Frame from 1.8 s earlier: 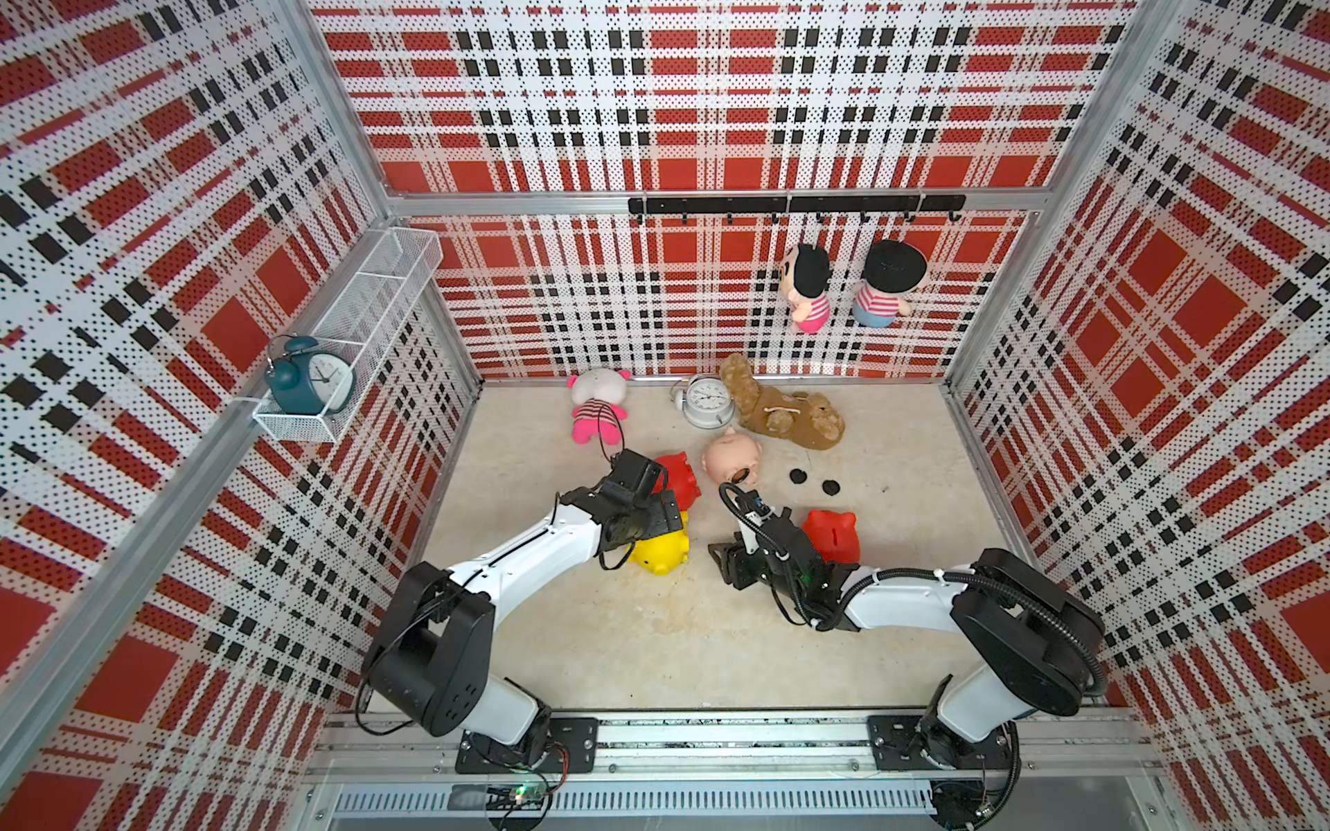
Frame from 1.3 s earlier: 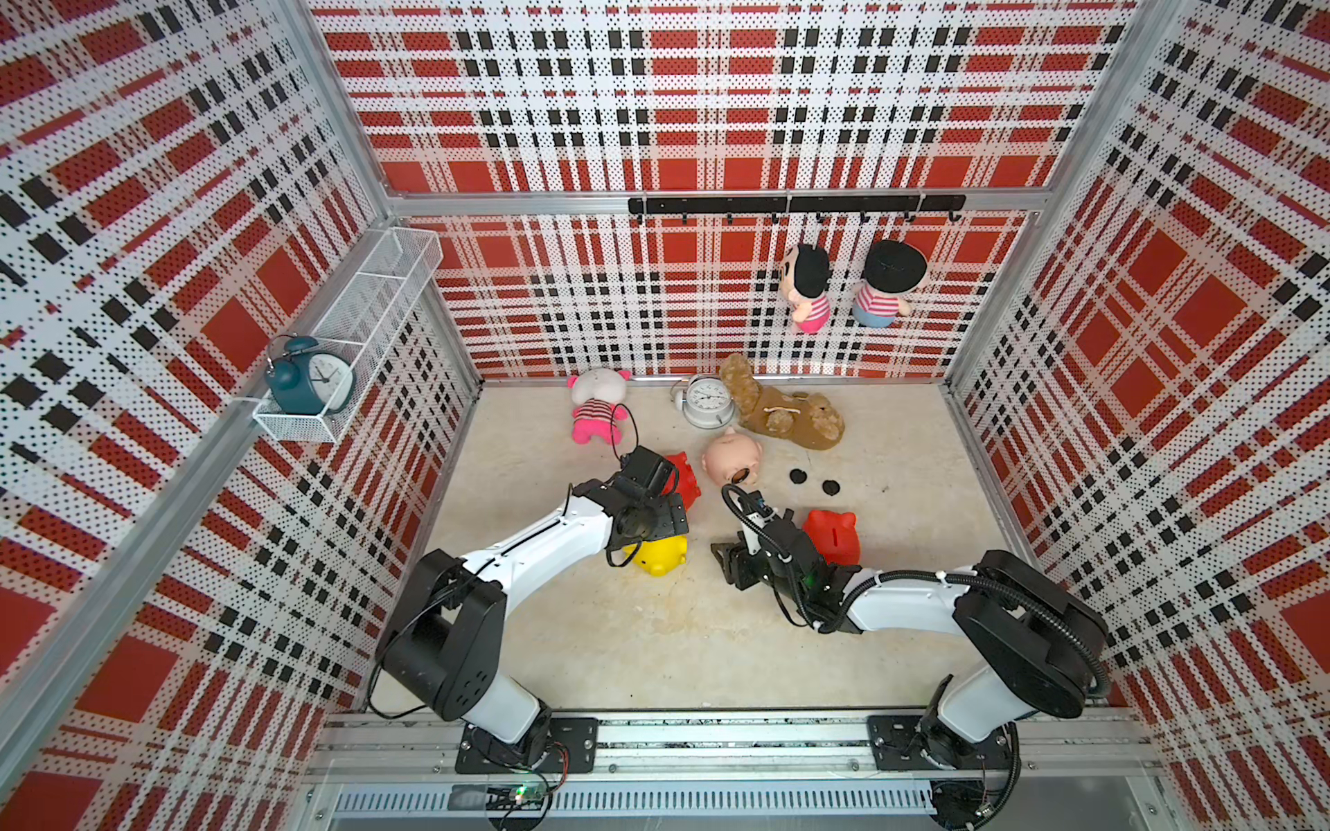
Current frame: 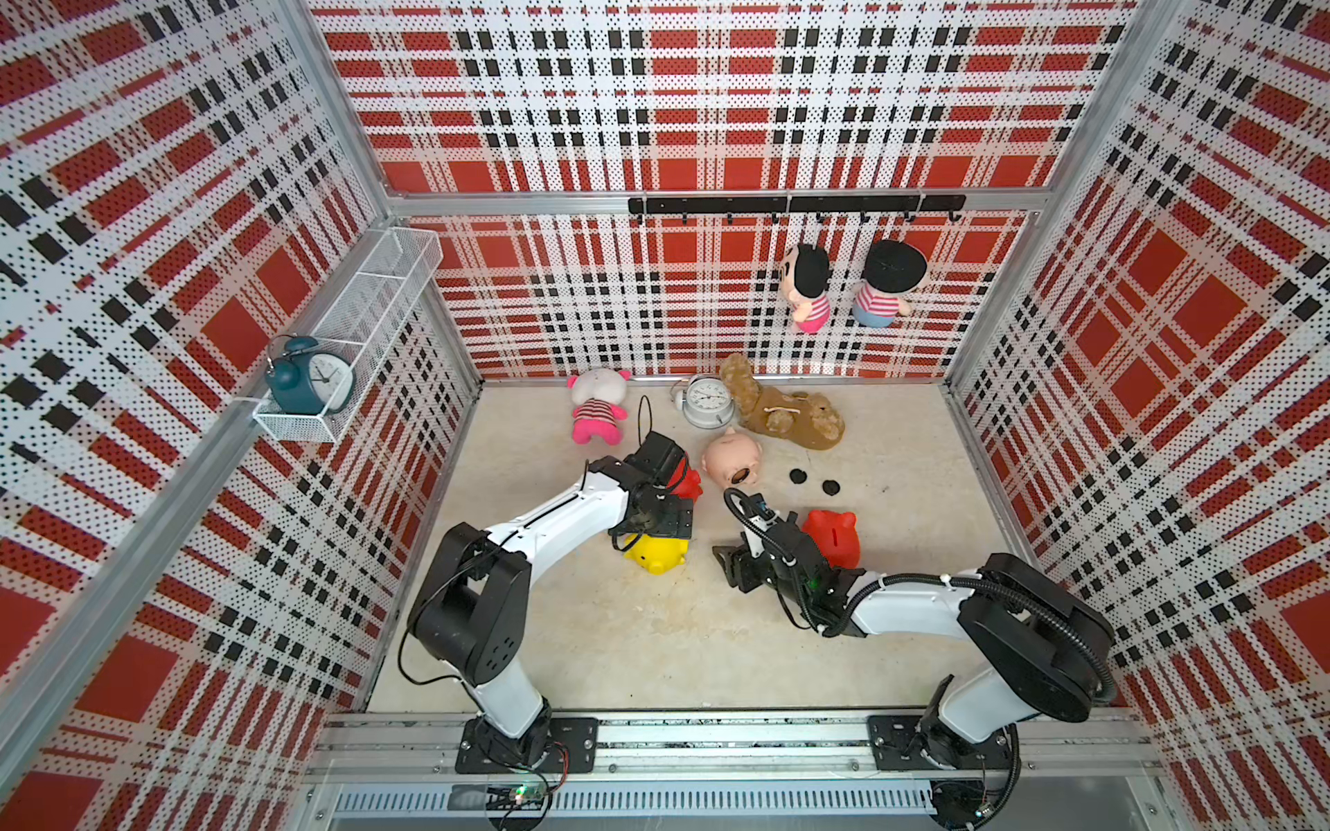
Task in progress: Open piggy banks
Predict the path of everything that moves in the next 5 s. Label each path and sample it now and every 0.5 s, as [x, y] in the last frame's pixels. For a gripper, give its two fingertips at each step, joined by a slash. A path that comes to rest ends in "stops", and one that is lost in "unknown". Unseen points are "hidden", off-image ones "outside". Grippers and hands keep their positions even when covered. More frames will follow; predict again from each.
robot's left gripper: [633, 526]/[684, 528] [634, 524]/[684, 531] [632, 523]/[684, 531] [627, 528]/[678, 535] [656, 531]/[703, 545] stops
robot's right gripper: [716, 548]/[743, 535] [715, 547]/[742, 534] [714, 547]/[743, 534] [716, 547]/[741, 535] [711, 555]/[724, 545] [706, 558]/[715, 552] [703, 554]/[707, 551] [702, 551]/[703, 551] stops

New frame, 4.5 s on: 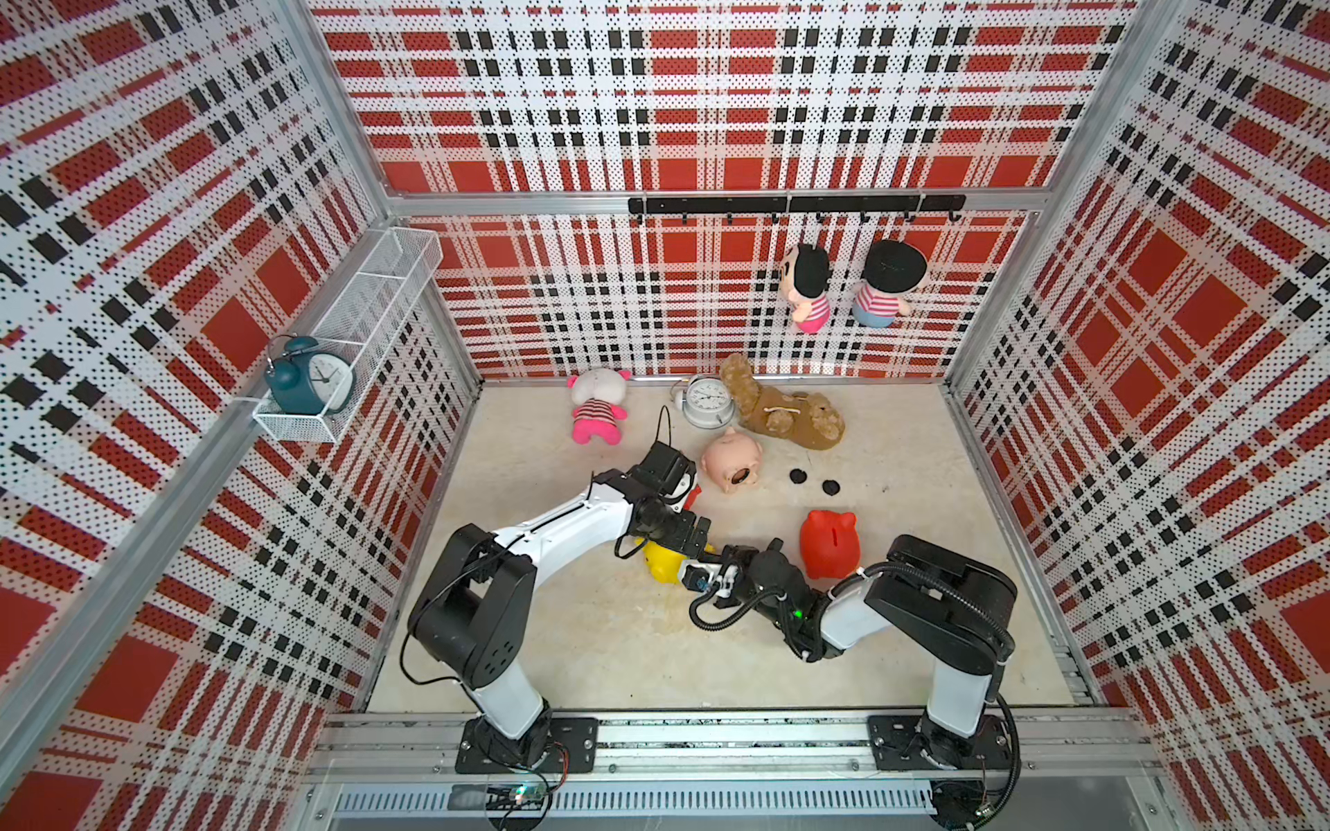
yellow piggy bank: [671, 557] [669, 557] [676, 570] [678, 575] [683, 575] [689, 582] [695, 586] [692, 584] [683, 584] [673, 584] [667, 586]
robot's left gripper: [661, 530]/[706, 545] [658, 530]/[704, 545] [664, 540]/[709, 554] [670, 544]/[715, 558] [668, 544]/[714, 558] [678, 541]/[726, 550] [679, 544]/[727, 550] [678, 536]/[726, 549] [663, 543]/[711, 560] [651, 550]/[698, 571] [645, 560]/[692, 578]
robot's right gripper: [694, 555]/[694, 554] [692, 555]/[693, 553] [703, 566]/[704, 564] [711, 569]/[712, 567] [725, 577]/[730, 564] [734, 557]/[742, 547] [739, 562]/[749, 558] [727, 582]/[737, 580] [706, 554]/[716, 552] [697, 549]/[707, 547] [689, 545]/[699, 540]

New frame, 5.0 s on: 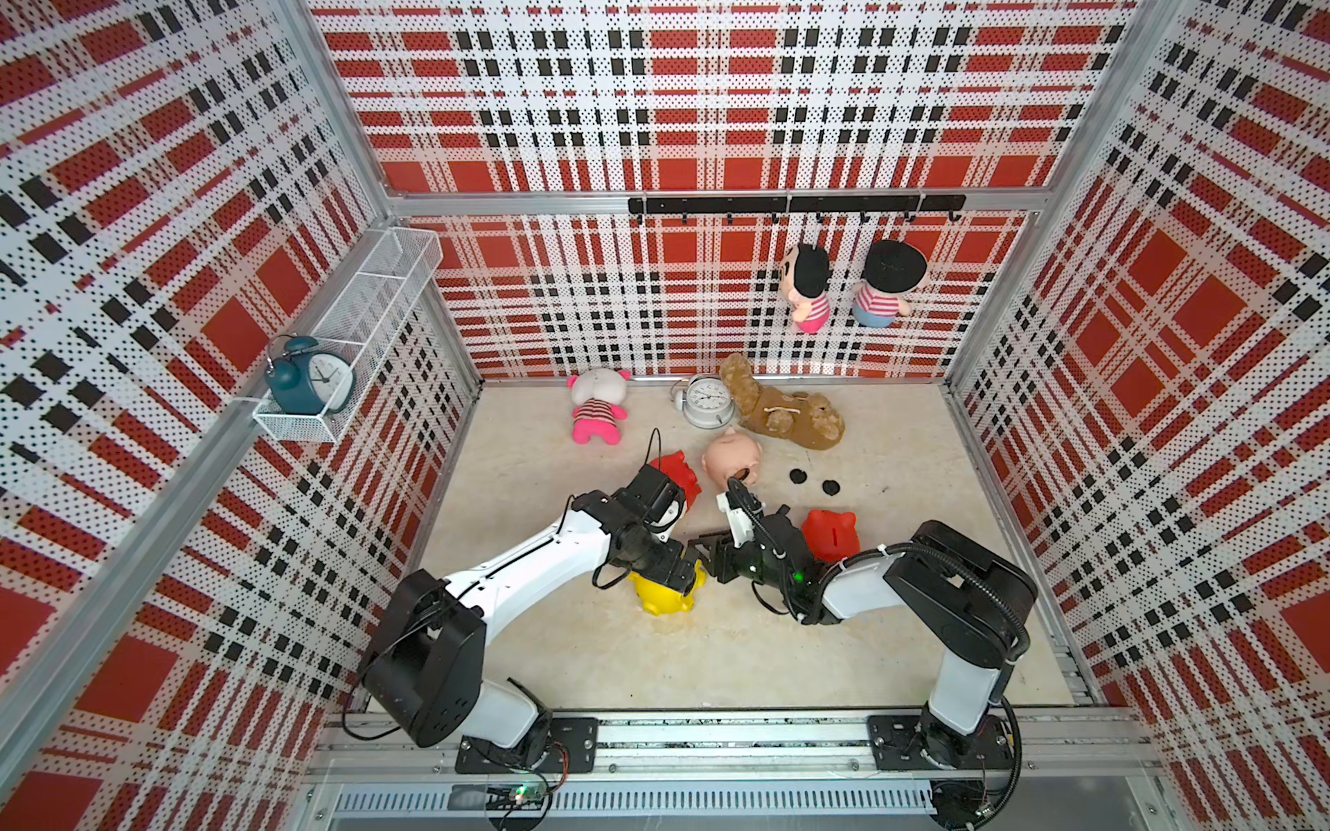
robot's right gripper: [689, 545]/[699, 540] [706, 536]/[718, 532] [725, 562]/[733, 565] [703, 575]/[707, 580] [704, 571]/[705, 579] [703, 569]/[703, 576] [696, 565]/[696, 566] [693, 560]/[693, 561] [699, 558]/[699, 558] [704, 555]/[707, 560] [695, 562]/[697, 570]

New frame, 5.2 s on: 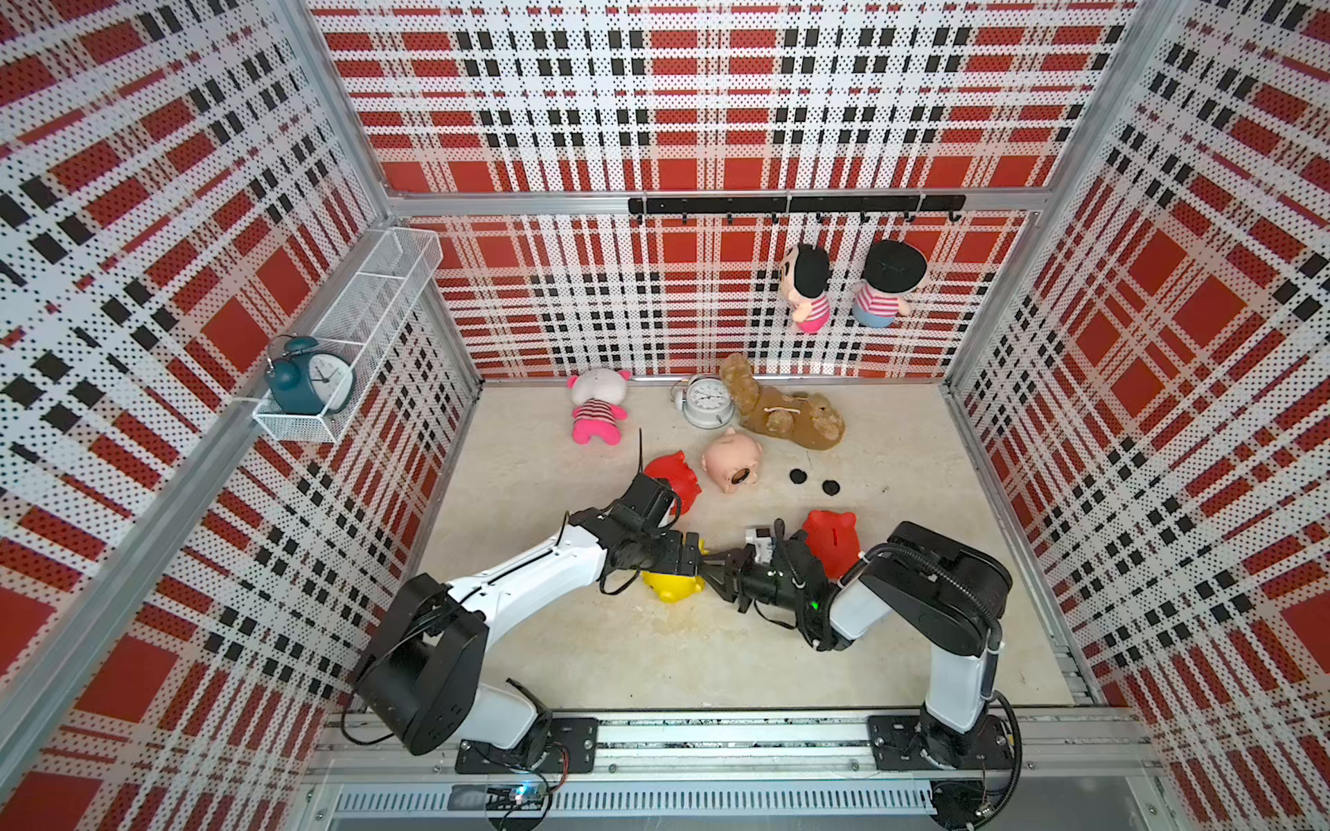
robot's right gripper: [695, 561]/[697, 569] [696, 560]/[696, 569] [694, 556]/[694, 563] [693, 555]/[693, 557] [696, 553]/[697, 554] [712, 547]/[713, 548] [725, 554]/[731, 553] [717, 562]/[722, 565] [717, 576]/[719, 583] [706, 577]/[708, 582] [702, 580]/[705, 585]

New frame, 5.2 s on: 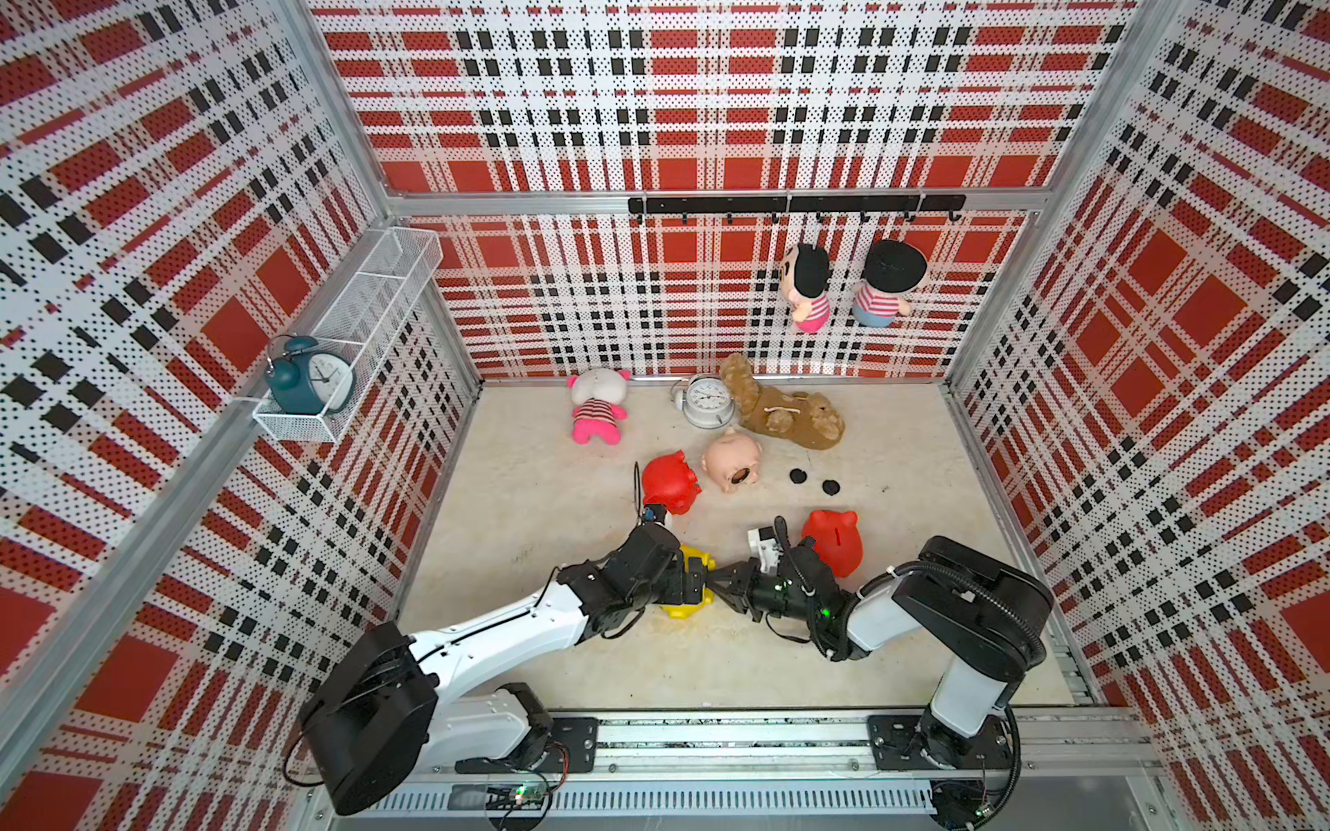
yellow piggy bank: [684, 584] [681, 580] [678, 575] [675, 571] [674, 570] [672, 568] stops
robot's left gripper: [655, 572]/[705, 573] [652, 561]/[701, 562] [648, 555]/[697, 556] [649, 555]/[697, 556] [650, 555]/[699, 556] [650, 553]/[698, 554] [645, 547]/[694, 548] stops
robot's right gripper: [702, 579]/[703, 582] [699, 568]/[700, 569] [700, 571]/[701, 572] [706, 565]/[708, 566] [698, 571]/[701, 574] [696, 561]/[699, 566] [692, 551]/[694, 555] [690, 553]/[691, 555] [700, 548]/[700, 549] [699, 549]/[701, 551] [688, 549]/[691, 553]

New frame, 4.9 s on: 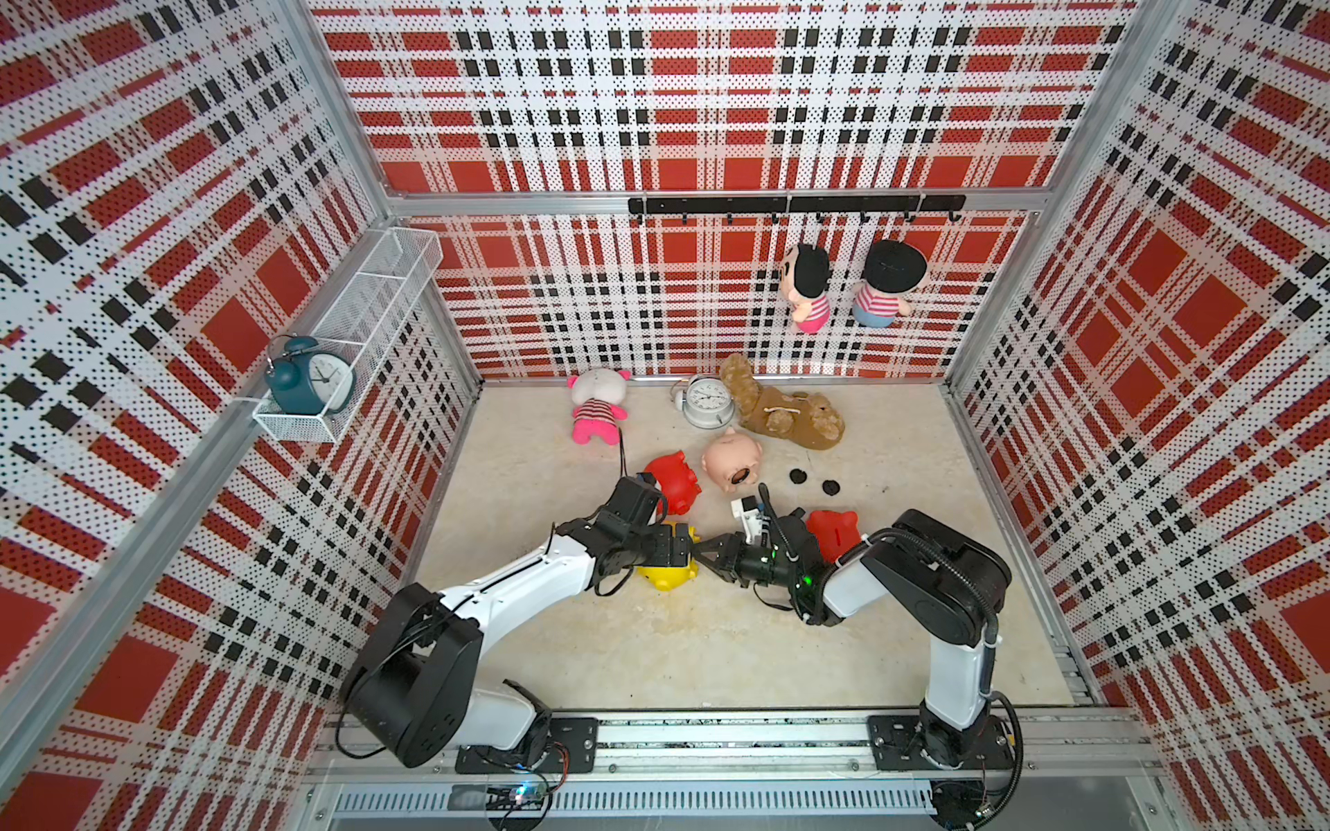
yellow piggy bank: [667, 559] [667, 557] [665, 553] [667, 552] [668, 551] [669, 551] [667, 551] [665, 546] [664, 544] [634, 539] [612, 532]
black round plug: hidden hidden hidden hidden hidden hidden hidden hidden [700, 548] [708, 547] [744, 523]
robot's left gripper: [643, 545]/[691, 545] [644, 543]/[690, 544] [644, 538]/[690, 541] [648, 533]/[693, 537] [648, 533]/[693, 537] [648, 534]/[694, 538] [650, 535]/[695, 539] [644, 532]/[691, 535] [638, 530]/[684, 529] [615, 529]/[662, 523] [589, 496]/[637, 483]
robot's right gripper: [689, 550]/[692, 554] [687, 551]/[690, 555] [686, 547]/[687, 547] [692, 545]/[692, 545] [695, 547]/[696, 547] [700, 547]/[702, 547] [693, 544]/[696, 545] [686, 540]/[686, 541] [698, 547]/[698, 548] [708, 548]/[709, 548] [726, 516]/[727, 516]

